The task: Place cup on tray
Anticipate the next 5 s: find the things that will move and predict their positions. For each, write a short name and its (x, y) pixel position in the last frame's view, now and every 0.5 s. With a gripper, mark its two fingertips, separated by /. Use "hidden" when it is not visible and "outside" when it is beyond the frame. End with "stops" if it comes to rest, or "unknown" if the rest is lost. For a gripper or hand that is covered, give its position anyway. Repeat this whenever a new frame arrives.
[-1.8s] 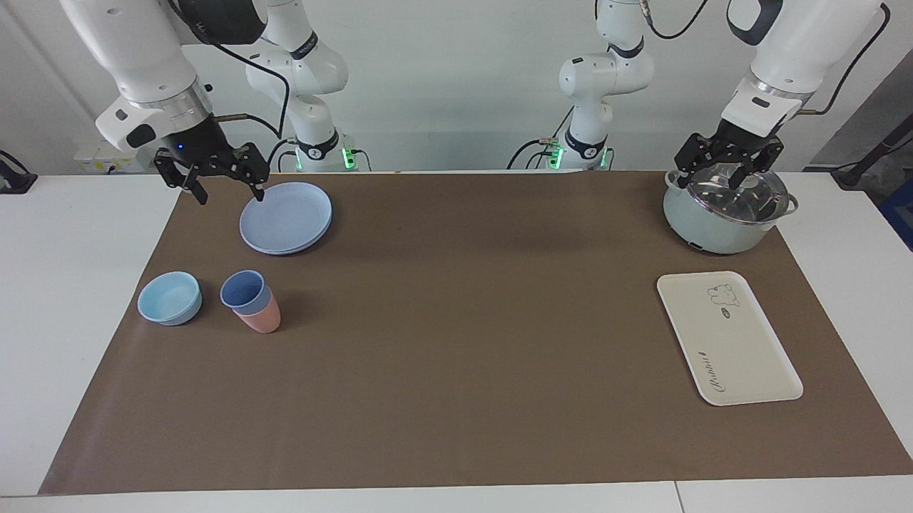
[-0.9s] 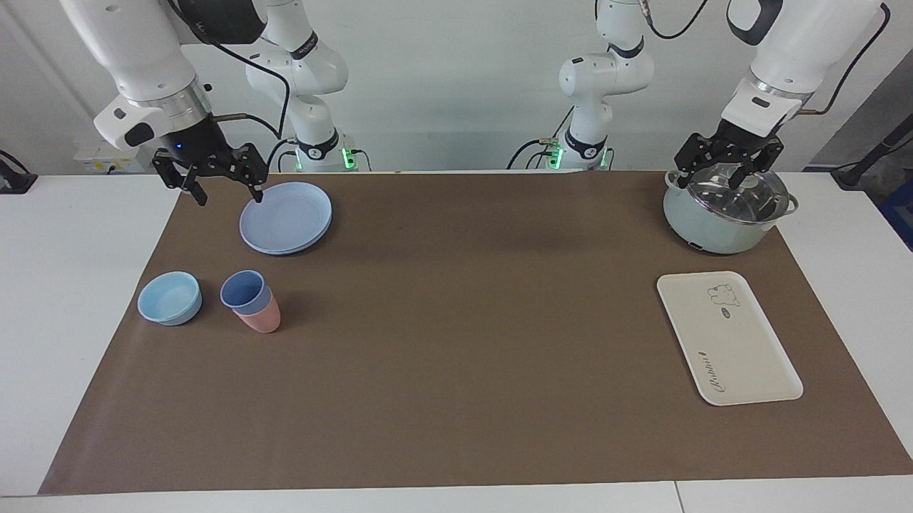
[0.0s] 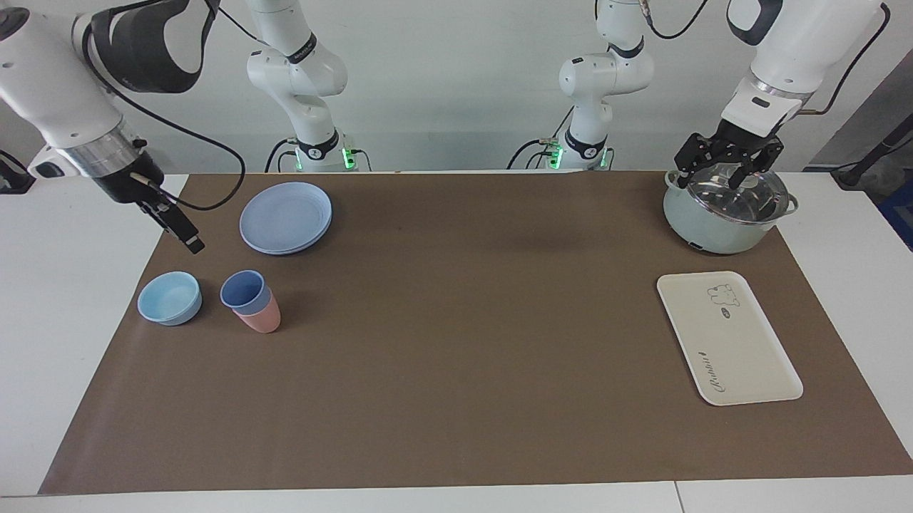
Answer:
blue cup: (250, 298) (250, 298) (250, 298) (250, 298) (250, 298) (254, 296) (260, 292) (293, 277) (365, 256) (424, 234) (438, 217)
pink cup: (255, 306) (255, 306) (255, 306) (255, 306) (256, 306) (258, 305) (263, 301) (295, 288) (365, 267) (422, 247) (434, 233)
robot's left gripper: (685, 184)/(732, 184) (685, 184)/(732, 184) (685, 184)/(732, 184) (681, 183)/(729, 184) (681, 184)/(729, 184) (680, 184)/(728, 185) (679, 185)/(727, 185) (672, 190)/(717, 191) (581, 194)/(623, 193) (496, 211)/(522, 212) (473, 222)/(495, 223)
robot's right gripper: (174, 231)/(198, 251) (184, 286)/(197, 313) (198, 306)/(203, 337) (226, 311)/(227, 344) (255, 305)/(255, 337) (267, 300)/(265, 332) (273, 298)/(271, 326) (301, 281)/(300, 311) (372, 262)/(374, 293) (420, 241)/(424, 271) (433, 225)/(437, 255)

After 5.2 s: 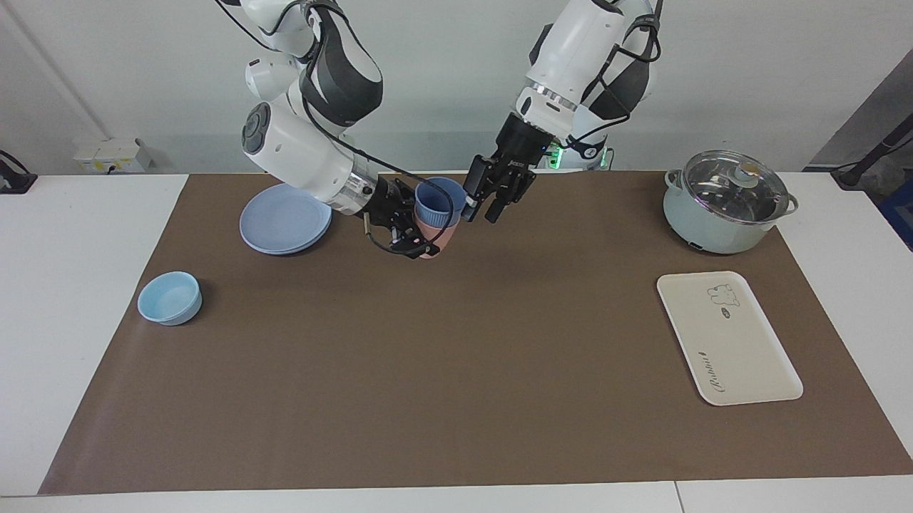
blue cup: (439, 212) (440, 214) (441, 215) (440, 216) (444, 205) (483, 190) (563, 215) (671, 262) (723, 299) (718, 304) (718, 305)
pink cup: (435, 229) (437, 231) (436, 233) (434, 236) (437, 235) (415, 245) (363, 266) (302, 283) (264, 295) (261, 300) (258, 303)
robot's left gripper: (467, 217)/(488, 219) (462, 208)/(483, 211) (443, 197)/(459, 199) (457, 203)/(460, 203) (462, 195)/(465, 195) (487, 157)/(489, 157) (580, 198)/(582, 198) (703, 239)/(705, 239) (749, 294)/(751, 293) (740, 293)/(742, 293) (732, 293)/(759, 293)
robot's right gripper: (433, 221)/(437, 251) (435, 224)/(439, 254) (434, 225)/(437, 255) (432, 228)/(435, 257) (434, 227)/(437, 256) (430, 232)/(432, 262) (372, 260)/(366, 291) (309, 280)/(301, 309) (278, 289)/(269, 317) (276, 294)/(266, 323) (273, 298)/(263, 326)

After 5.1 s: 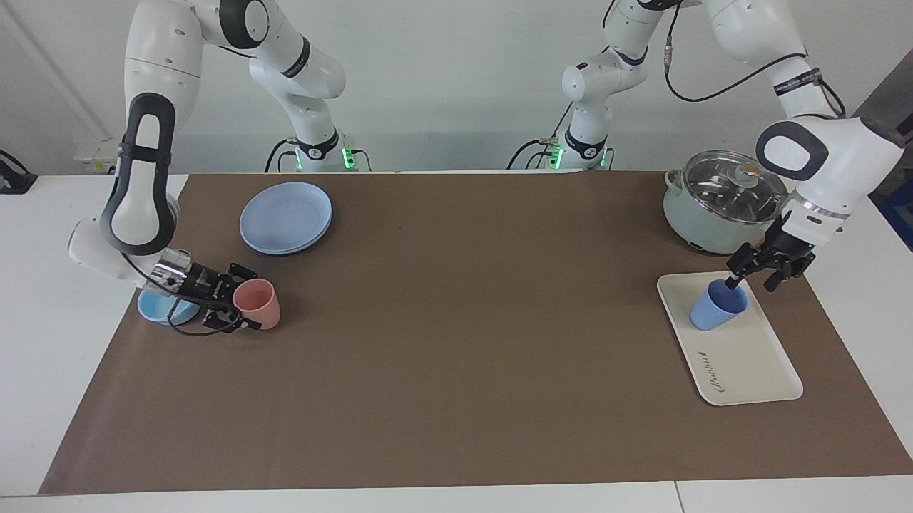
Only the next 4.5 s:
robot's left gripper: (734, 287)/(768, 288) (703, 245)/(751, 253) (620, 215)/(666, 220) (651, 182)/(702, 185) (684, 176)/(735, 180) (681, 178)/(731, 182) (677, 181)/(727, 184) stops
robot's right gripper: (272, 298)/(262, 327) (256, 295)/(242, 328) (215, 289)/(208, 320) (215, 272)/(231, 298) (256, 251)/(288, 269) (247, 243)/(292, 247) (222, 219)/(272, 219) (208, 205)/(261, 205) stops

